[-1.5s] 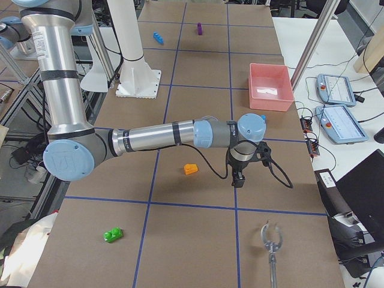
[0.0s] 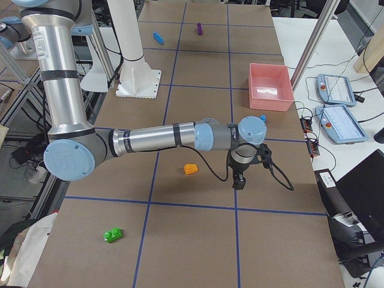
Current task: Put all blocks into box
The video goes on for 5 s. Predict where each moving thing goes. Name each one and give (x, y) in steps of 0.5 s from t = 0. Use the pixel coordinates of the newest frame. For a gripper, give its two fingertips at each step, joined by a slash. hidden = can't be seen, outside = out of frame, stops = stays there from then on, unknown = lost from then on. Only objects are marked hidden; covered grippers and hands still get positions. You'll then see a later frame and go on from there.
green block: (113, 235) (113, 235) (113, 235) (113, 235) (113, 235) (113, 235) hidden hidden (179, 199) (211, 175) (236, 146)
robot's left gripper: outside/(222, 4) outside/(222, 4) outside/(223, 4) outside/(224, 4) outside/(224, 3) outside/(223, 2) outside/(223, 2) outside/(223, 2) (222, 1)/(218, 5) (212, 14)/(207, 16) (200, 28)/(193, 30)
robot's right gripper: (231, 167)/(235, 187) (217, 176)/(223, 196) (190, 190)/(194, 210) (162, 203)/(167, 223) (137, 213)/(142, 233) (119, 221)/(124, 242) (113, 224)/(116, 242) (115, 228)/(116, 236) (162, 200)/(162, 208) (213, 169)/(212, 177) (235, 144)/(234, 150)

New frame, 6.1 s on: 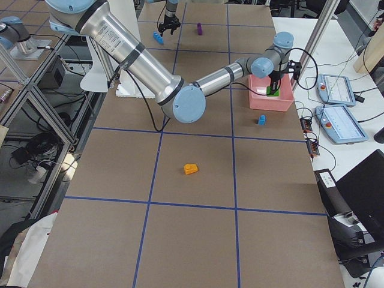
green block: (273, 91) (269, 89) (265, 86) hidden hidden hidden hidden hidden (259, 91) stops
long blue block: (158, 38) (158, 38) (161, 38) (188, 41) (215, 44) (240, 48) (251, 58) (262, 69) (272, 78) stops
robot's left gripper: (167, 38)/(158, 39) (164, 39)/(154, 41) (162, 40)/(158, 41) (178, 40)/(175, 41) (214, 43)/(212, 45) (249, 50)/(248, 52) (271, 60)/(271, 62) (277, 60)/(277, 64) (273, 51)/(273, 58) (258, 43)/(255, 49) (236, 33)/(228, 39)
robot's right gripper: (274, 83)/(273, 87) (269, 79)/(268, 83) (266, 79)/(264, 85) (268, 68)/(265, 80) (272, 84)/(270, 98) (261, 108)/(260, 123) (237, 127)/(237, 143) (211, 142)/(212, 158) (197, 155)/(200, 171) (188, 164)/(192, 178) (187, 164)/(188, 170)

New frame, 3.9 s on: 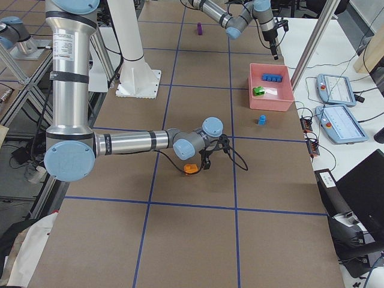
orange block: (191, 169) (191, 170) (192, 168) (209, 144) (231, 122) (256, 99) (272, 86) (266, 92) (262, 96) (262, 96) hidden
purple block: (199, 28) (199, 28) (199, 28) (199, 28) (199, 28) (199, 28) (199, 28) (199, 28) (202, 29) (210, 31) (234, 37)
robot's left gripper: (275, 52)/(275, 59) (260, 44)/(258, 51) (238, 34)/(231, 41) (219, 24)/(210, 28) (210, 22)/(200, 24) (208, 24)/(198, 26) (205, 26)/(196, 28) (203, 29)/(196, 30) (202, 31)/(198, 32) (211, 33)/(208, 34) (234, 34)/(233, 36)
robot's right gripper: (198, 153)/(202, 169) (189, 163)/(193, 178) (187, 165)/(188, 171) (198, 147)/(199, 153) (241, 104)/(240, 109) (268, 83)/(266, 88) (270, 82)/(268, 85) (267, 82)/(265, 87) (274, 75)/(271, 86) (274, 94)/(273, 106) (270, 111)/(270, 123)

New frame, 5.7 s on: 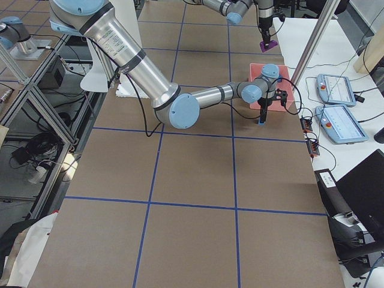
purple block: (268, 45) (271, 59) (271, 70) (270, 79) (269, 87) stops
small blue block: (262, 120) (262, 120) hidden hidden hidden hidden hidden (263, 96) stops
robot's left gripper: (265, 48)/(266, 50) (268, 64)/(269, 67) (273, 59)/(276, 64) (271, 38)/(273, 44) (258, 21)/(256, 27) outside/(237, 6) outside outside outside stops
robot's right gripper: (262, 111)/(262, 123) (264, 112)/(263, 124) (263, 116)/(262, 126) (268, 114)/(268, 118) (275, 89)/(274, 93) (267, 81)/(265, 87) (260, 85)/(256, 97) (235, 111)/(234, 125) (212, 147)/(215, 166) (204, 153)/(208, 173) (210, 149)/(212, 169)

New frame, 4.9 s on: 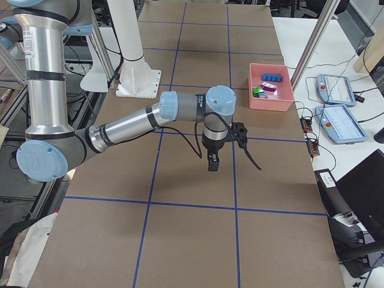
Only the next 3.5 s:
robot's right gripper: (209, 149)/(212, 169) (210, 154)/(212, 174) (213, 164)/(215, 184) (214, 163)/(217, 183) (214, 161)/(217, 181) (213, 161)/(216, 180) (213, 160)/(217, 179) (214, 167)/(219, 185)

